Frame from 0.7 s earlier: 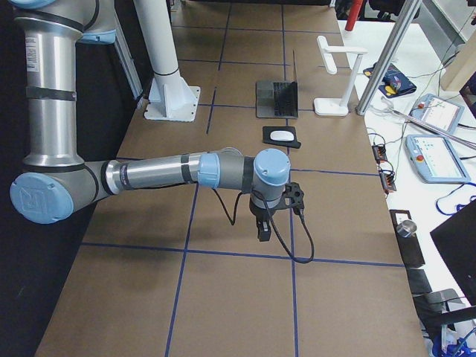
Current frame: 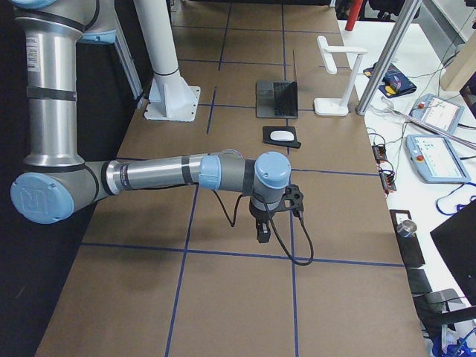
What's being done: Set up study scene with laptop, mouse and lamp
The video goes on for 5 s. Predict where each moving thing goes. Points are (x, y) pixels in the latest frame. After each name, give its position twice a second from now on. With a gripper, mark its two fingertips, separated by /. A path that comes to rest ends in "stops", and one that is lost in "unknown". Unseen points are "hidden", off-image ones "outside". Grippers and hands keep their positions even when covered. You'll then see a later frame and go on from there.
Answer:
robot's right gripper: (257, 212)/(261, 237) (255, 213)/(260, 238) (254, 217)/(258, 242) (253, 218)/(257, 244) (254, 217)/(259, 242) (258, 217)/(263, 242) (265, 215)/(270, 240) (265, 216)/(269, 241) (264, 217)/(268, 242) (265, 216)/(269, 241) (265, 220)/(268, 247)

